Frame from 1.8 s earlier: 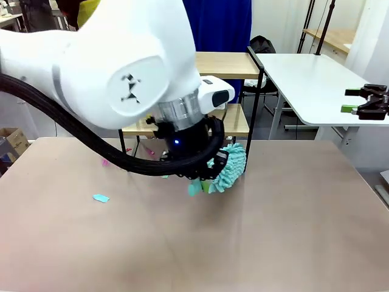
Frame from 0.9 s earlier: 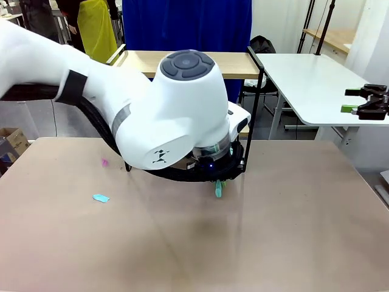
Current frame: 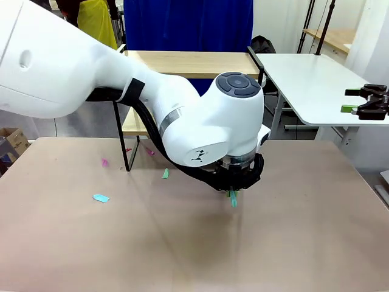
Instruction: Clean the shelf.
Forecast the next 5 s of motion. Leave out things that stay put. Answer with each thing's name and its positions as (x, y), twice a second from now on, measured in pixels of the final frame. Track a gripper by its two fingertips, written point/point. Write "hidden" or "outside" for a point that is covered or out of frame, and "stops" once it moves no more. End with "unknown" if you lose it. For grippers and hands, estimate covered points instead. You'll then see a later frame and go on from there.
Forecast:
teal microfiber duster: (226, 170) (218, 169) (198, 172) (151, 180) (137, 176) (144, 173) (151, 169) (148, 170) (123, 169) (91, 159) (78, 154)
green paper scrap: (165, 174) (165, 174) hidden hidden hidden hidden hidden hidden hidden (125, 178) hidden
magenta paper scrap: (150, 151) (150, 151) hidden hidden hidden hidden hidden hidden (117, 152) hidden hidden
robot's left gripper: (234, 193)/(230, 193) (233, 193)/(228, 193) (204, 196)/(199, 196) (155, 205)/(151, 205) (138, 199)/(133, 199) (145, 196)/(141, 196) (146, 194)/(141, 194) (132, 192)/(127, 191) (84, 197)/(81, 195) (27, 165)/(25, 161) outside

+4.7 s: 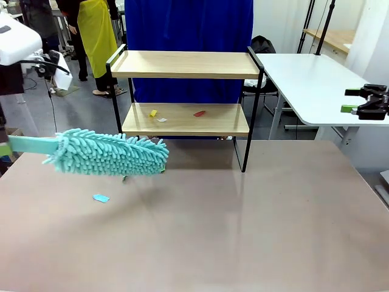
teal microfiber duster: (82, 152) (76, 155) (74, 154) (74, 154) (74, 154) (74, 154) (74, 154) (74, 154) (90, 155) (141, 141) (190, 120)
robot's left gripper: (6, 154)/(5, 149) outside outside outside outside outside outside outside (10, 152)/(9, 147) (88, 151)/(85, 148) (160, 142)/(153, 141)

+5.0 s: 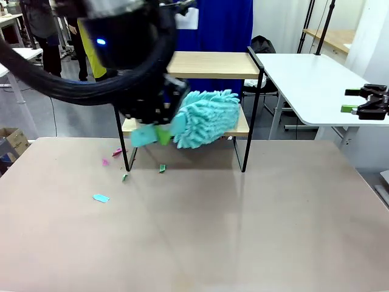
teal microfiber duster: (190, 120) (222, 120) (226, 124) (233, 123) (234, 121) (231, 120) (232, 122) (204, 119) (160, 119) (129, 114) (132, 114)
red paper scrap: hidden hidden hidden hidden (199, 114) (199, 114) hidden hidden hidden (104, 150) (104, 150)
yellow paper scrap: hidden hidden hidden hidden (153, 113) (153, 113) (153, 113) (153, 113) hidden (122, 165) (122, 167)
white paper scrap: hidden hidden hidden hidden (162, 120) (162, 120) (162, 120) (162, 120) hidden (108, 153) (105, 164)
robot's left gripper: (160, 142)/(153, 141) (210, 143)/(204, 142) (219, 148)/(213, 147) (227, 150)/(221, 150) (252, 146)/(247, 147) (247, 141)/(243, 142) (248, 143)/(243, 145) (214, 140)/(210, 141) (164, 142)/(160, 141) (121, 136)/(116, 135) (126, 136)/(121, 134)

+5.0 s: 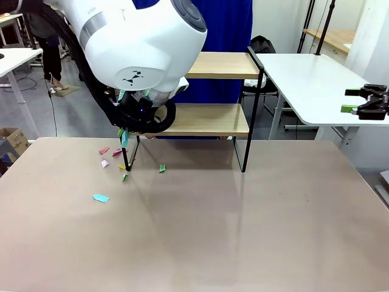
teal microfiber duster: (132, 114) (143, 114) (153, 114) (134, 118) (105, 128) (90, 150) (84, 159) (84, 158) (84, 158) (91, 147) (156, 156)
robot's left gripper: (126, 136)/(121, 134) (151, 134)/(146, 133) (125, 138)/(121, 136) (93, 143)/(90, 141) (36, 127)/(36, 124) (2, 132)/(4, 128) (1, 133)/(3, 130) (1, 132)/(3, 129) (1, 132)/(3, 129) (13, 126)/(14, 122) (87, 141)/(88, 137)
robot's right gripper: (345, 93)/(341, 108) (345, 93)/(341, 108) (345, 93)/(341, 108) (345, 93)/(341, 108) (345, 93)/(341, 108) (345, 93)/(341, 108) (345, 93)/(341, 108) (345, 93)/(341, 108) (345, 93)/(341, 108) (331, 78)/(332, 93) (298, 66)/(307, 76)

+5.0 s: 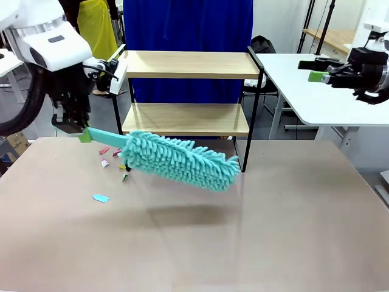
teal microfiber duster: (156, 156) (182, 155) (185, 156) stops
robot's left gripper: (87, 141)/(88, 137) (114, 150)/(115, 146) (126, 156)/(126, 152) (125, 156)/(126, 152) (125, 156)/(126, 152) (125, 156)/(126, 152) (125, 156)/(126, 152) (125, 156)/(126, 152) (125, 155)/(126, 152) (124, 156)/(125, 151) (125, 160)/(128, 145)
robot's right gripper: (298, 66)/(307, 76) (289, 77)/(299, 85) (279, 88)/(290, 96) (277, 98)/(286, 107) (271, 133)/(277, 149) (261, 149)/(269, 165) (245, 154)/(254, 170) (232, 152)/(239, 164) (233, 157)/(237, 163) stops

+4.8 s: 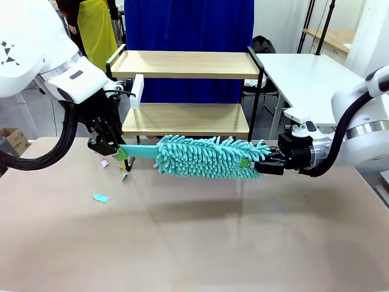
teal microfiber duster: (187, 156) (187, 156) (187, 156) (187, 156) (192, 102) (217, 31) (291, 10) (351, 32) (348, 82) (344, 97) (342, 101)
robot's left gripper: (121, 157)/(124, 143) (112, 152)/(119, 130) (30, 149)/(47, 124) (9, 159)/(27, 134) stops
robot's right gripper: (234, 160)/(237, 165) (234, 160)/(237, 165) (234, 160)/(237, 166) (234, 160)/(237, 165) (241, 109)/(244, 114) (261, 38)/(261, 41) (339, 19)/(332, 21) (388, 45)/(378, 46) (374, 93)/(365, 92) (360, 110)/(352, 109) (362, 110)/(353, 110)

